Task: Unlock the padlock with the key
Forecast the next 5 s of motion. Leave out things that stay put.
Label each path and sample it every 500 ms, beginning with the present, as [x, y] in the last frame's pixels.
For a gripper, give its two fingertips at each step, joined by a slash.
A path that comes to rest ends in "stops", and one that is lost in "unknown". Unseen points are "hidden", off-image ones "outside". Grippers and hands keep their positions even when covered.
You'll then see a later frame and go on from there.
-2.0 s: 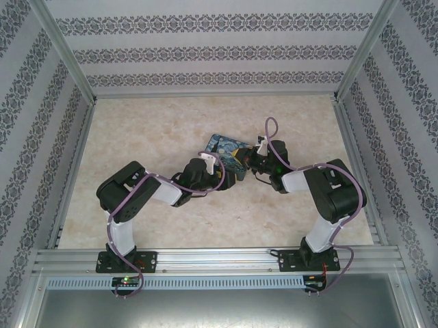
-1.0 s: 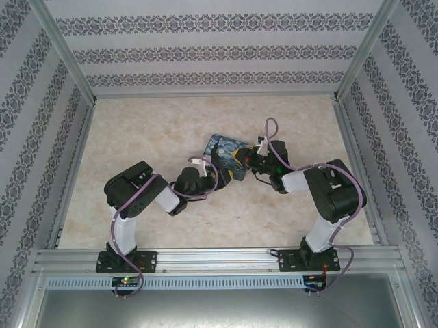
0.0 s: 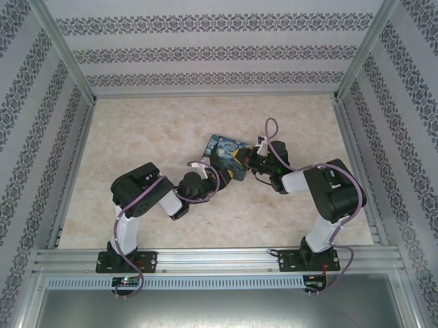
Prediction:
Starry Night tin box: [228, 157] [227, 157] [227, 157] [227, 158] [227, 158] [221, 160] [219, 162] [221, 163] stops
robot's left gripper: [225, 175]/[232, 173] [225, 174]/[230, 172] [224, 176]/[227, 174] [226, 175]/[226, 174] [224, 174]/[225, 174] [214, 176]/[214, 176] [212, 179]/[213, 179] [219, 180]/[219, 179] [220, 179]/[221, 178] [219, 174]/[219, 173] [221, 174]/[221, 173]
robot's right gripper: [233, 154]/[233, 154] [233, 154]/[233, 154] [234, 154]/[234, 154] [234, 154]/[234, 154] [235, 153]/[235, 153] [230, 155]/[230, 155] [233, 186]/[233, 187] [240, 195]/[240, 195] [242, 192]/[242, 192] [240, 187]/[241, 187] [235, 183]/[235, 184]

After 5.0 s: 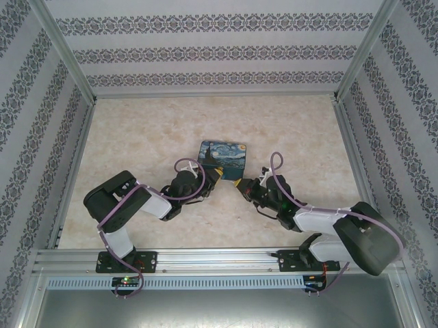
robot's right gripper: [235, 183]/[235, 184] [232, 182]/[232, 182] [230, 180]/[230, 180] [230, 180]/[230, 180] [230, 178]/[230, 178] [229, 175]/[229, 176] [231, 171]/[231, 171] [232, 169]/[232, 169] [232, 167]/[232, 167] [228, 165]/[228, 165] [228, 163]/[231, 170]

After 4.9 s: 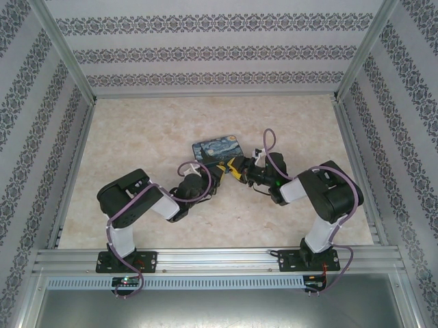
Starry Night tin box: [218, 155] [222, 159] [224, 160] [228, 160] [230, 161] [230, 161] [230, 160] [228, 162] [227, 162] [224, 160] [223, 159]
robot's left gripper: [224, 170]/[224, 169] [225, 175]/[225, 174] [226, 176]/[226, 175] [229, 175]/[230, 174] [230, 177]/[231, 176] [230, 177]/[231, 177] [229, 176]/[229, 175] [229, 177]/[229, 177] [225, 183]/[227, 181] [216, 182]/[228, 175] [202, 172]/[217, 163]
robot's right gripper: [228, 162]/[230, 168] [236, 177]/[240, 185] [236, 173]/[242, 176] [238, 185]/[246, 183] [237, 186]/[244, 183] [236, 184]/[241, 182] [237, 181]/[237, 181] [233, 179]/[242, 176] [231, 186]/[240, 187] [231, 170]/[239, 172] [231, 174]/[239, 176]

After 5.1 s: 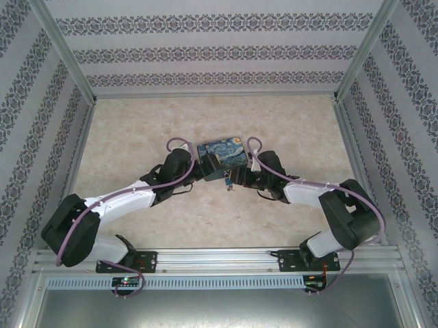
small blue padlock: [228, 180] [226, 180] [224, 179] [222, 178] [220, 178] [219, 178] [218, 178] [218, 178] [220, 178] [223, 179] [224, 179]
small metal key: [230, 188] [228, 188] [226, 188] [221, 187] [220, 187] [220, 187] [220, 187] hidden [218, 186] [220, 188] [221, 188]
robot's left gripper: [201, 170]/[217, 161] [200, 170]/[216, 162] [200, 171]/[216, 162] [200, 171]/[216, 162] [200, 171]/[215, 162] [197, 169]/[212, 160] [191, 163]/[207, 154] [191, 164]/[207, 154] [192, 159]/[208, 151] [190, 161]/[211, 160] [190, 163]/[211, 165]
robot's right gripper: [230, 175]/[238, 177] [228, 181]/[235, 182] [228, 182]/[229, 183] [226, 182]/[231, 183] [221, 180]/[226, 181] [224, 182]/[231, 183] [220, 179]/[227, 180] [218, 179]/[223, 179] [220, 180]/[221, 180] [224, 181]/[225, 181] [225, 181]/[226, 181]

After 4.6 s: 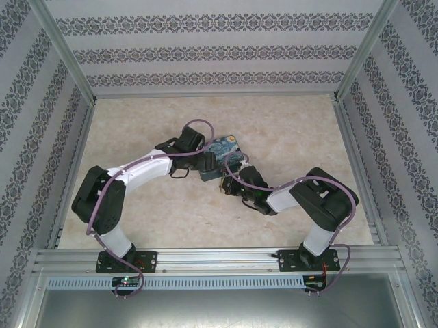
Starry Night tin box: [219, 158] [220, 158] [220, 159] [220, 154] [221, 151] [226, 152] [229, 151] [232, 146] [241, 147] [236, 150] [229, 153]
small blue padlock: [224, 179] [224, 179] [225, 178] [230, 170] [235, 163] [240, 165] [243, 164] [249, 153] [259, 159] [250, 165] [240, 171]
small metal key: [221, 188] [221, 188] [221, 187] [226, 178] [232, 171] [236, 173] [240, 171] [246, 159] [257, 165] [247, 172] [237, 179]
robot's left gripper: [190, 162]/[211, 162] [190, 163]/[212, 165] [193, 164]/[214, 166] [197, 162]/[216, 164] [200, 162]/[218, 164] [202, 162]/[220, 164] [205, 162]/[222, 165] [205, 166]/[220, 168] [198, 176]/[213, 180] [197, 162]/[215, 166] [198, 157]/[217, 162]
robot's right gripper: [224, 181]/[225, 182] [225, 181]/[226, 181] [225, 179]/[226, 180] [233, 166]/[233, 166] [237, 164]/[238, 165] [240, 166]/[241, 167] [244, 166]/[245, 167] [248, 154]/[249, 155] [258, 161]/[259, 161] [237, 171]/[238, 171] [232, 174]/[233, 175]

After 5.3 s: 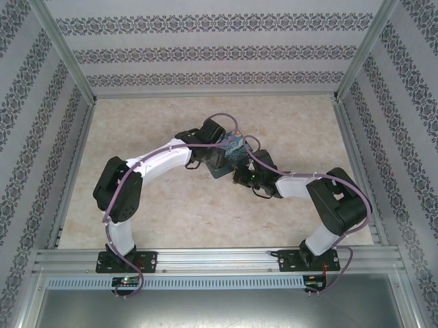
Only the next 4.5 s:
Starry Night tin box: [227, 154] [229, 154] [230, 153] [231, 153] [231, 152] [232, 151] [233, 148] [243, 144] [245, 145] [247, 148]
small blue padlock: [236, 173] [238, 172] [240, 169] [240, 169] [242, 167] [245, 164] [248, 156] [259, 153] [259, 157] [260, 162]
small metal key: [234, 182] [236, 180] [237, 177] [238, 177] [240, 175] [241, 172] [244, 164] [256, 161] [256, 164] [257, 168]
robot's left gripper: [199, 153]/[218, 158] [201, 153]/[219, 158] [202, 153]/[219, 158] [202, 153]/[220, 158] [203, 153]/[221, 158] [204, 153]/[221, 158] [206, 153]/[222, 157] [199, 169]/[215, 174] [198, 162]/[214, 167] [222, 136]/[239, 142]
robot's right gripper: [235, 176]/[236, 176] [238, 174]/[239, 175] [240, 172]/[241, 172] [241, 172]/[242, 173] [242, 169]/[243, 169] [245, 166]/[245, 166] [249, 158]/[249, 158] [260, 153]/[260, 154] [258, 160]/[259, 160] [260, 164]/[260, 165]

